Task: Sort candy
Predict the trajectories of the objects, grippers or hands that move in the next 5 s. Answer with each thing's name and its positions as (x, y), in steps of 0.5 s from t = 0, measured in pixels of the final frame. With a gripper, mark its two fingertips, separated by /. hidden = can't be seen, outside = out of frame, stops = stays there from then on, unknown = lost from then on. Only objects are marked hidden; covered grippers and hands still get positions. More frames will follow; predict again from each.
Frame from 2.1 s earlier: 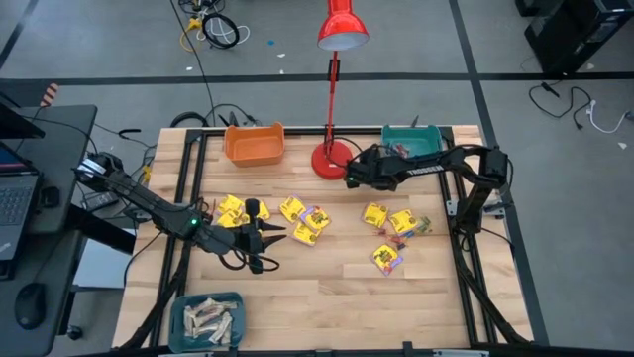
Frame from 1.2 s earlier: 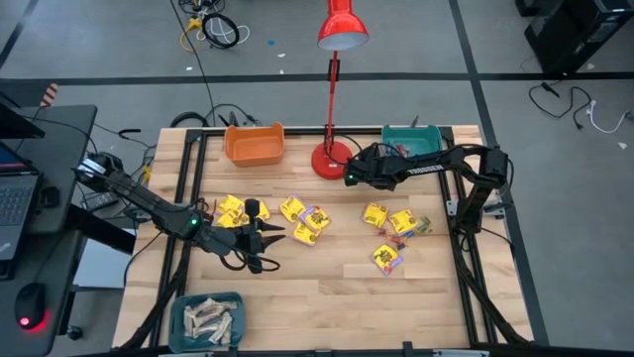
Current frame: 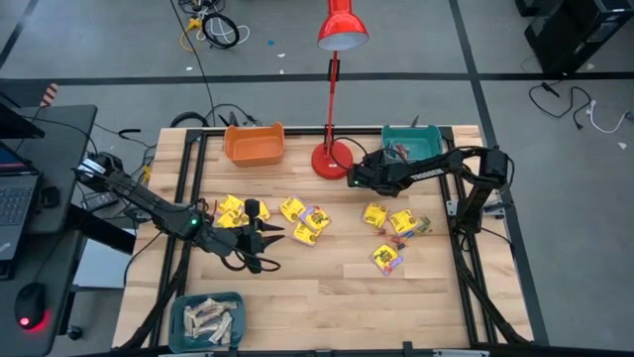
robot's right gripper: (367, 169)/(372, 169) (369, 170)/(374, 170) (369, 171)/(372, 171) (366, 174)/(366, 174) (370, 169)/(370, 169) (357, 170)/(358, 169) (368, 157)/(366, 152) (376, 169)/(373, 162) stops

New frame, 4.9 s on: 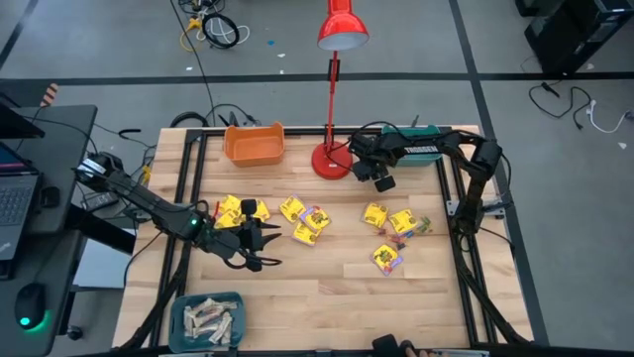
robot's right gripper: (374, 173)/(371, 166) (373, 171)/(372, 168) (372, 166)/(372, 164) (368, 153)/(368, 152) (383, 132)/(384, 130) (414, 136)/(415, 135) (416, 137)/(417, 137) (413, 143)/(414, 142) (412, 143)/(415, 142) (410, 142)/(416, 140) (394, 136)/(400, 133)

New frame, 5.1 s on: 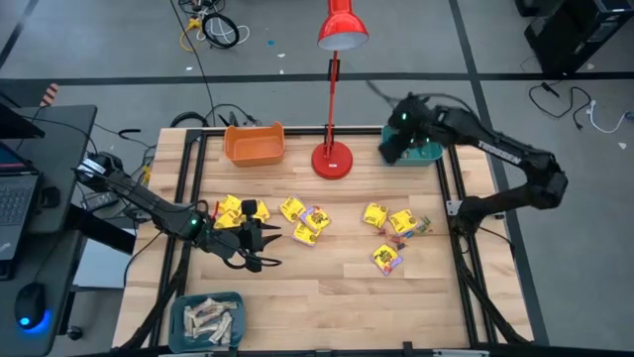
robot's right gripper: (389, 144)/(394, 140) (376, 203)/(377, 196) (382, 227)/(382, 220) (382, 236)/(383, 229) (382, 236)/(383, 229) (382, 237)/(383, 230) (382, 235)/(382, 232) (381, 234)/(381, 231) (373, 228)/(374, 225) (373, 184)/(375, 182) (392, 150)/(395, 149)

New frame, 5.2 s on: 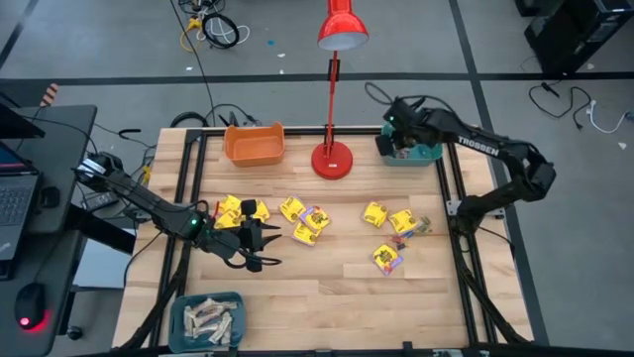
robot's right gripper: (397, 141)/(400, 140) (405, 139)/(407, 138) (408, 143)/(411, 143) (412, 148)/(414, 148) (411, 147)/(415, 147) (410, 147)/(415, 147) (407, 138)/(411, 137) (388, 152)/(391, 149) (382, 207)/(382, 203) (399, 238)/(399, 234) (399, 241)/(399, 237)

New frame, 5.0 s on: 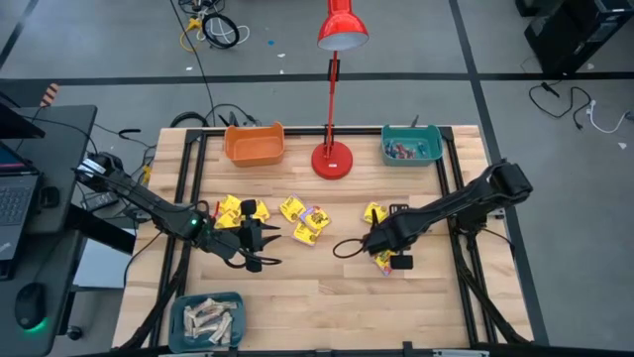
robot's right gripper: (399, 241)/(399, 237) (401, 246)/(401, 237) (396, 247)/(396, 237) (397, 246)/(398, 239) (398, 245)/(398, 243) (389, 243)/(389, 241) (373, 223)/(373, 222) (373, 194)/(373, 193) (386, 172)/(386, 171) (403, 146)/(404, 145) (402, 130)/(404, 129)

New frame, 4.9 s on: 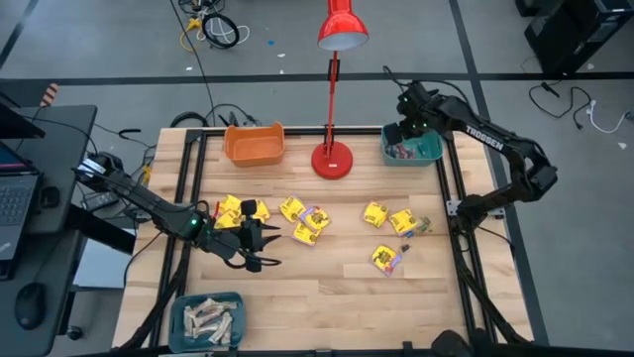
robot's right gripper: (403, 132)/(404, 132) (404, 132)/(405, 132) (399, 139)/(400, 139) (400, 141)/(401, 141) (399, 141)/(401, 141) (396, 142)/(403, 140) (397, 139)/(405, 136) (389, 150)/(397, 146) (390, 219)/(391, 210) (406, 236)/(408, 227) (410, 246)/(413, 238)

